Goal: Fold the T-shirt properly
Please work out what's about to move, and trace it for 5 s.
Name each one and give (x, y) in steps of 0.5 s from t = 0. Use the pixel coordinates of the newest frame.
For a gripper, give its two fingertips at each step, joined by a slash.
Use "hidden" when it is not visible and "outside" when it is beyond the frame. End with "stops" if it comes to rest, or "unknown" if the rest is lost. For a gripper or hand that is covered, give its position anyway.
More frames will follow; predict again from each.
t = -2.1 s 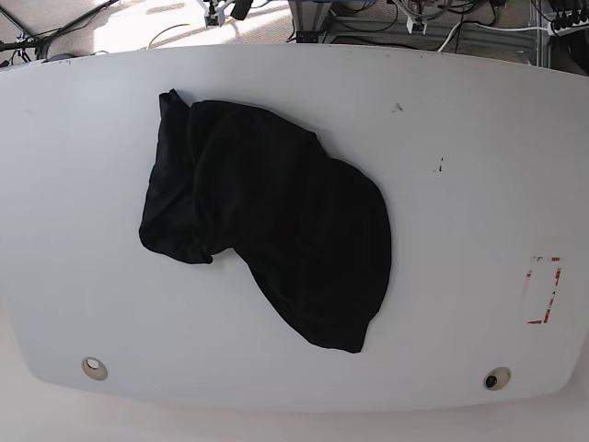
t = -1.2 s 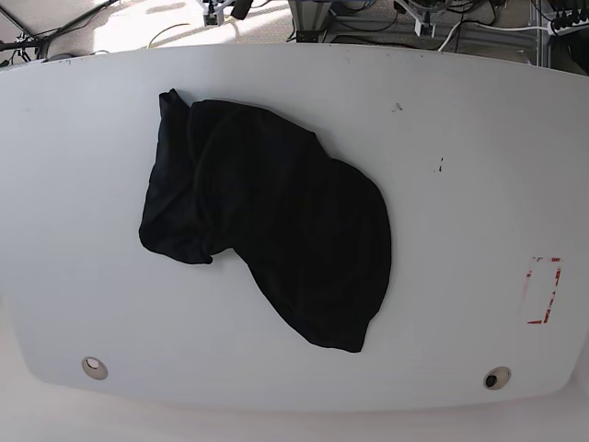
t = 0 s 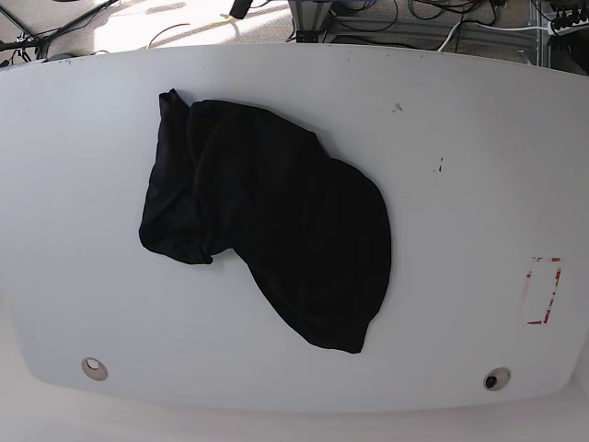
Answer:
robot's left gripper: outside (488, 7)/(468, 4) (505, 63)/(483, 61) (499, 127)/(477, 123) (515, 155)/(470, 147) (511, 158)/(466, 150) (513, 172)/(467, 163) (513, 171)/(467, 163) (509, 180)/(463, 171) (453, 219)/(409, 212) (420, 224)/(380, 217)
robot's right gripper: outside outside (217, 40)/(213, 41) (225, 110)/(205, 111) (239, 163)/(211, 167) (223, 190)/(180, 194) (219, 177)/(184, 180) (228, 186)/(193, 190) (216, 181)/(214, 181) stops

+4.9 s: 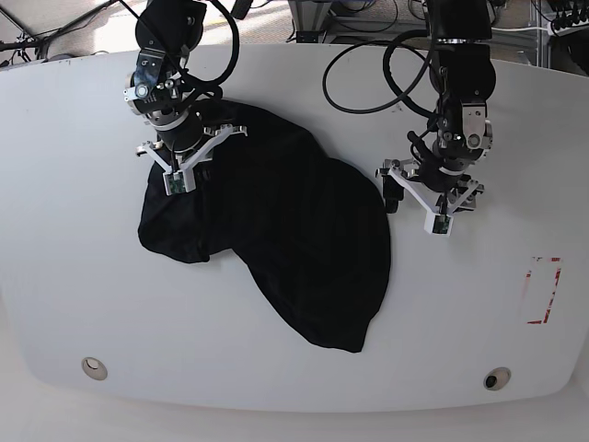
black T-shirt: (272, 214) (272, 214) (266, 219) (275, 229) (287, 266) (293, 320) (298, 357) (302, 370) (296, 303) (296, 236) (303, 214)
robot's left gripper: (431, 224)/(390, 218) (394, 241)/(356, 235) (377, 260)/(346, 257) (372, 244)/(370, 244) (444, 295)/(442, 295) (465, 372)/(463, 371) outside outside (453, 316)/(451, 315) (431, 195)/(430, 194) (455, 145)/(453, 144)
robot's right gripper: (212, 181)/(210, 181) (210, 184)/(208, 184) (208, 185)/(206, 185) (205, 202)/(203, 202) (185, 291)/(183, 291) (155, 372)/(153, 372) outside outside (118, 339)/(116, 340) (132, 215)/(130, 215) (147, 157)/(145, 157)

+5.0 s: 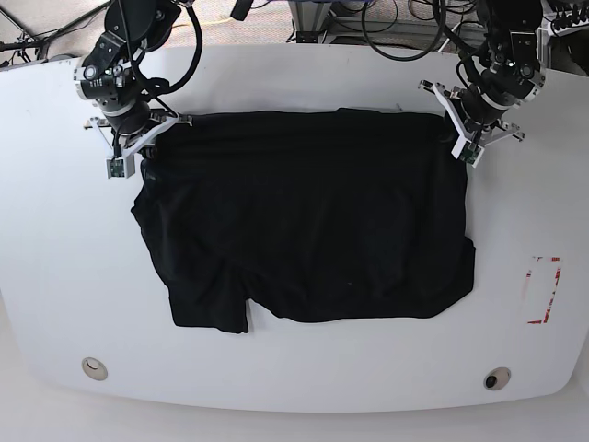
black T-shirt: (303, 214) (283, 192) (282, 192) (282, 192) (282, 192) (282, 192) (283, 192) (283, 192) (283, 192) (283, 192) (295, 194)
robot's left gripper: (455, 145)/(453, 144) (495, 111)/(494, 110) (506, 134)/(486, 123) (525, 199)/(503, 190) (525, 211)/(503, 202) (526, 212)/(504, 203) (552, 259)/(512, 256) (503, 259)/(469, 263) (483, 267)/(452, 274) (453, 268)/(434, 273) (468, 265)/(466, 265)
robot's right gripper: (147, 157)/(145, 157) (141, 119)/(127, 117) (170, 139)/(135, 132) (135, 211)/(101, 204) (123, 256)/(97, 245) (140, 251)/(116, 239) (154, 245)/(150, 243) (154, 244)/(153, 243) (154, 243)/(153, 242) (154, 243)/(153, 242) (151, 252)/(150, 251)

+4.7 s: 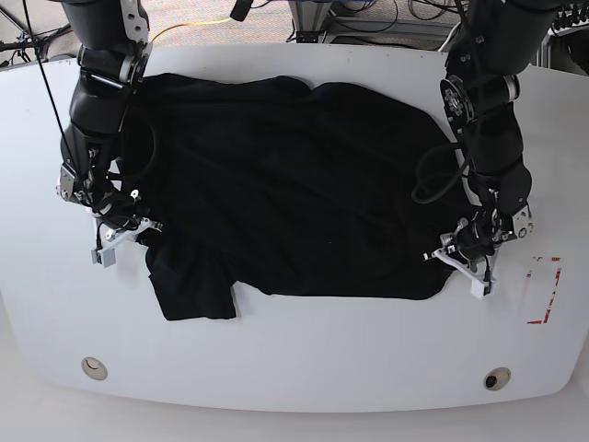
black T-shirt: (283, 192) (303, 196) (326, 252) (361, 359) (342, 401) (331, 324) (326, 268) (322, 231) (320, 226) (317, 230) (310, 225)
robot's left gripper: (443, 268)/(442, 268) (477, 298)/(476, 298) (507, 359)/(505, 359) outside outside (554, 344)/(552, 344) (548, 229)/(546, 229) (536, 178)/(534, 177) (522, 174)/(521, 173) (522, 192)/(516, 188) (540, 224)/(509, 207)
robot's right gripper: (154, 243)/(153, 242) (148, 275)/(147, 275) (123, 359)/(122, 359) outside outside (99, 356)/(97, 356) (129, 227)/(128, 227) (144, 158)/(143, 159) (142, 150)/(140, 150) (130, 164)/(129, 164) (122, 167)/(118, 167)

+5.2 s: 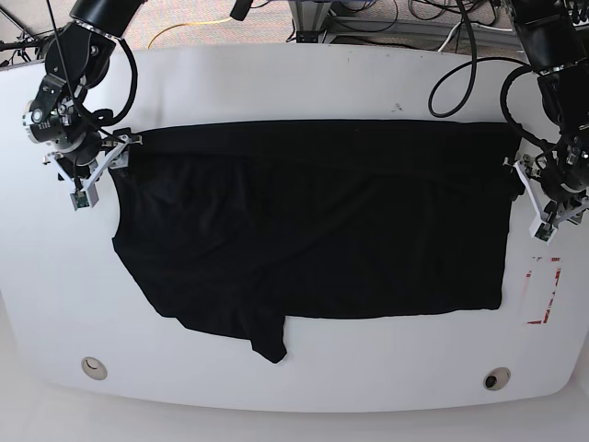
robot's left gripper: (540, 219)/(509, 204) (509, 186)/(479, 171) (503, 180)/(473, 164) (509, 177)/(479, 161) (508, 177)/(478, 161) (508, 177)/(479, 162) (509, 177)/(479, 162) (509, 177)/(479, 162) (512, 185)/(482, 169) (500, 179)/(468, 163) (494, 166)/(463, 150)
robot's right gripper: (129, 176)/(98, 180) (150, 192)/(108, 197) (199, 206)/(162, 214) (199, 245)/(163, 252) (227, 236)/(193, 246) (222, 241)/(217, 243) (211, 274)/(210, 275) (223, 288)/(196, 299) (191, 245)/(158, 260) (145, 186)/(126, 192) (145, 154)/(113, 158)

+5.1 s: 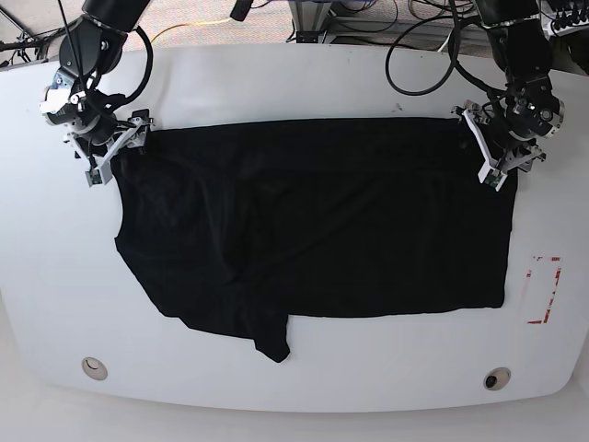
black T-shirt: (311, 221) (308, 210) (308, 186) (311, 176) (313, 166) stops
robot's left gripper: (492, 166)/(461, 151) (489, 156)/(465, 144) (492, 117)/(469, 101) (547, 132)/(516, 115) (557, 184)/(524, 169) (552, 216)/(520, 202) (541, 222)/(509, 209) (536, 234)/(505, 222) (549, 260)/(514, 263) (523, 248)/(491, 254) (496, 259)/(478, 262)
robot's right gripper: (147, 155)/(116, 158) (135, 144)/(131, 145) (115, 95)/(110, 96) (125, 96)/(87, 102) (115, 158)/(78, 160) (109, 229)/(79, 224) (140, 250)/(116, 245) (171, 252)/(148, 248) (172, 246)/(170, 246) stops

